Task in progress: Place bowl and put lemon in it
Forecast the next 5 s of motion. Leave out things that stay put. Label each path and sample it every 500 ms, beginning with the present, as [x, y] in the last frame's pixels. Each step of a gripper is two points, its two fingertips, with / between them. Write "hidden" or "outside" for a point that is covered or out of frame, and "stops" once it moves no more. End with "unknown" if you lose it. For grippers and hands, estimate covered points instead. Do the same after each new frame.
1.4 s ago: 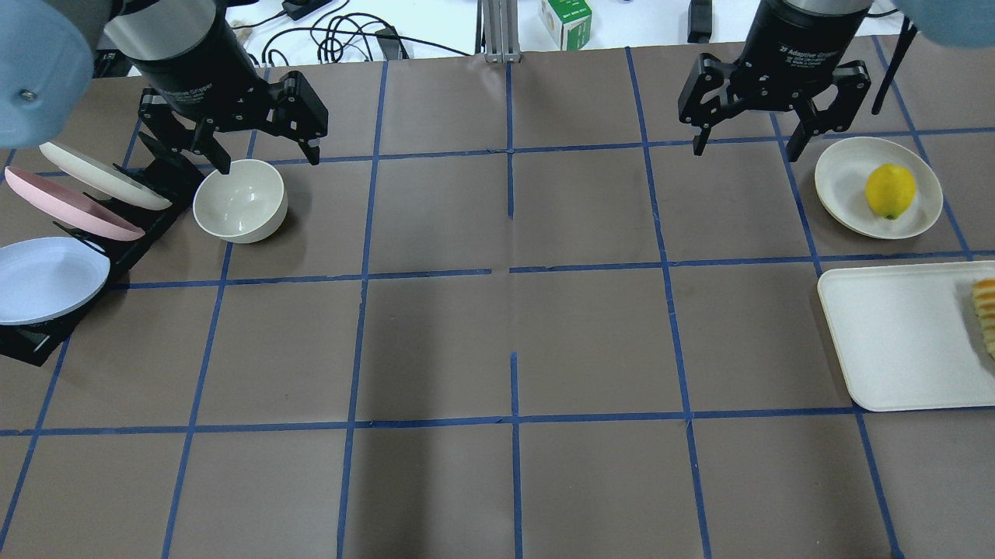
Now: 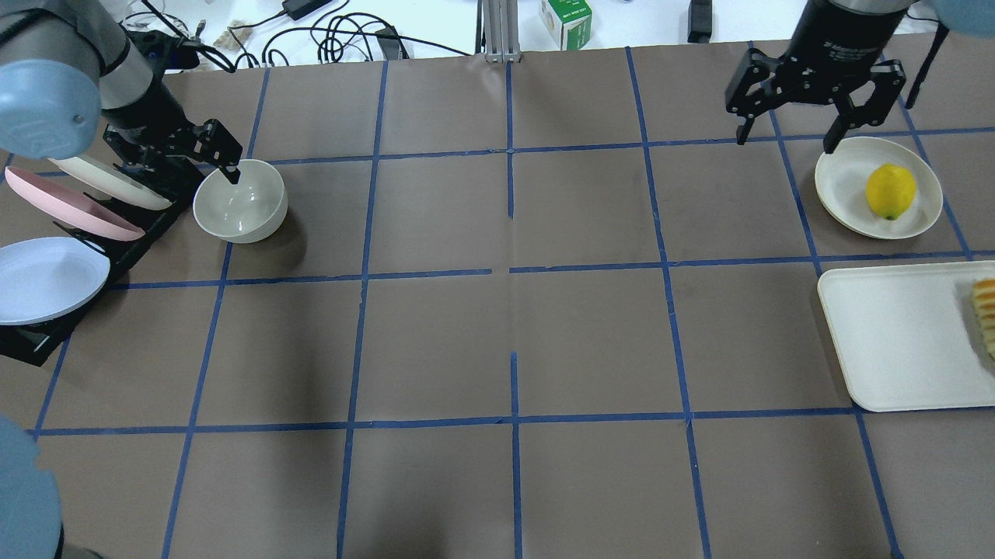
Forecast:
white bowl: [239, 202] [239, 202] [239, 202] [239, 202] [245, 202] [257, 201] [289, 190] [393, 177] [484, 202] [489, 213] [491, 222]
yellow lemon: [891, 191] [891, 191] [891, 191] [891, 191] [891, 191] [893, 190] [918, 168] [891, 142] [822, 132] [783, 136] [705, 146]
robot's left gripper: [176, 179]/[235, 180] [183, 188]/[233, 194] [194, 200]/[241, 205] [197, 207]/[243, 207] [210, 213]/[237, 213] [225, 211]/[225, 211] [241, 197]/[241, 197] [359, 184]/[359, 184] [442, 212]/[442, 212] [459, 236]/[459, 236] [419, 219]/[466, 209]
robot's right gripper: [744, 141]/[823, 148] [849, 137]/[919, 141] [870, 149]/[933, 155] [864, 170]/[922, 180] [859, 181]/[914, 191] [878, 187]/[919, 194] [901, 162]/[947, 169] [862, 139]/[910, 142] [792, 132]/[840, 133] [727, 139]/[773, 140] [675, 146]/[721, 149]

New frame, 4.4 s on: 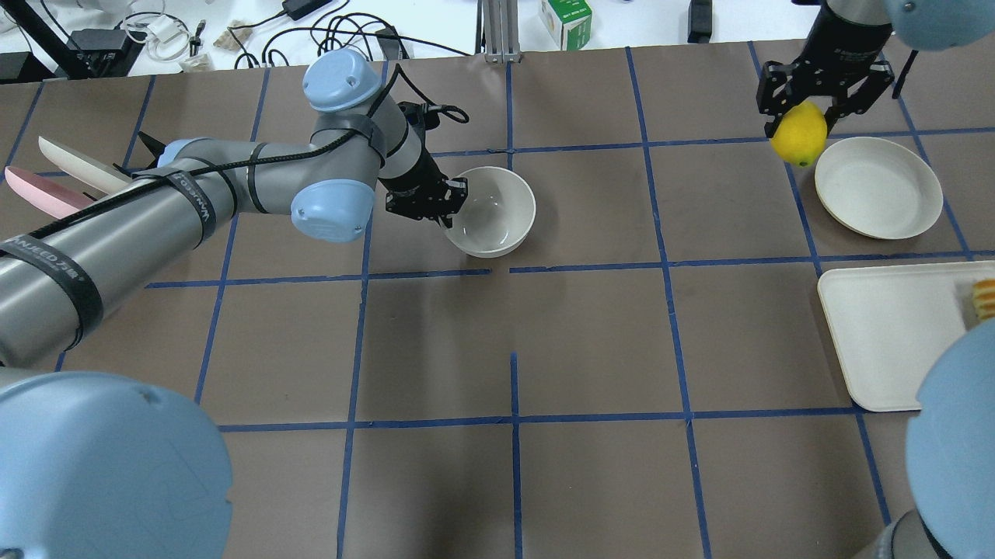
yellow lemon: [799, 134] [720, 143] [647, 156] [562, 172] [510, 200] [497, 218] [490, 226] stops
robot's left gripper: [456, 233]/[456, 233] [433, 228]/[473, 220] [328, 174]/[388, 171] [254, 153]/[328, 154] [225, 150]/[303, 149] [221, 158]/[299, 156] [221, 162]/[300, 160] stops
robot's right gripper: [737, 138]/[784, 139] [686, 145]/[732, 147] [627, 154]/[671, 159] [542, 170]/[584, 175] [488, 199]/[527, 204] [479, 216]/[517, 220] [472, 223]/[509, 227] [473, 230]/[512, 234] [467, 216]/[520, 222] [501, 166]/[561, 174] [612, 120]/[682, 133]

